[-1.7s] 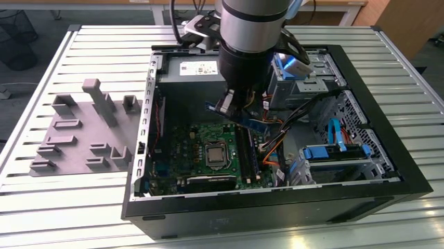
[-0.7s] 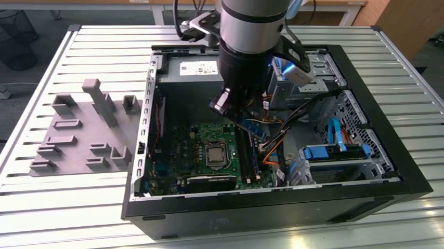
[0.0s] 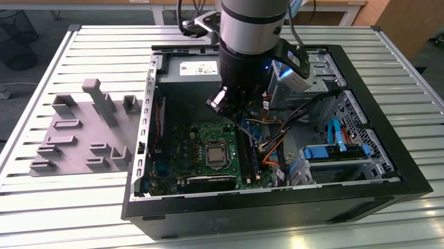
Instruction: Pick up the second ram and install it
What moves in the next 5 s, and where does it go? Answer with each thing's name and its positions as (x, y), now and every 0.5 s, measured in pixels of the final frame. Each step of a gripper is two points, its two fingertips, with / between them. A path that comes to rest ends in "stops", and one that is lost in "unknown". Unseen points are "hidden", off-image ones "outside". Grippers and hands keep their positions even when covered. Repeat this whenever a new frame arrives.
blue RAM stick: (238, 122) (238, 123) (239, 124) (239, 126) (239, 127) (239, 129) (239, 131) stops

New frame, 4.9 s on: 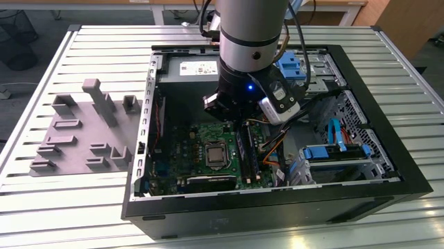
blue RAM stick: (239, 134) (239, 134) (239, 135) (240, 136) (243, 138) (243, 141) (243, 143) (243, 145) (243, 146) (244, 148) (244, 150)
gripper: (236, 131)/(234, 132) (236, 131)/(235, 132) (237, 132)/(235, 132) (241, 132)/(239, 132) (242, 135)/(240, 135) (242, 137)/(240, 137) (242, 139)/(240, 139) (242, 140)/(240, 141) (242, 141)/(240, 141) (243, 145)/(242, 145) (244, 145)/(242, 145)

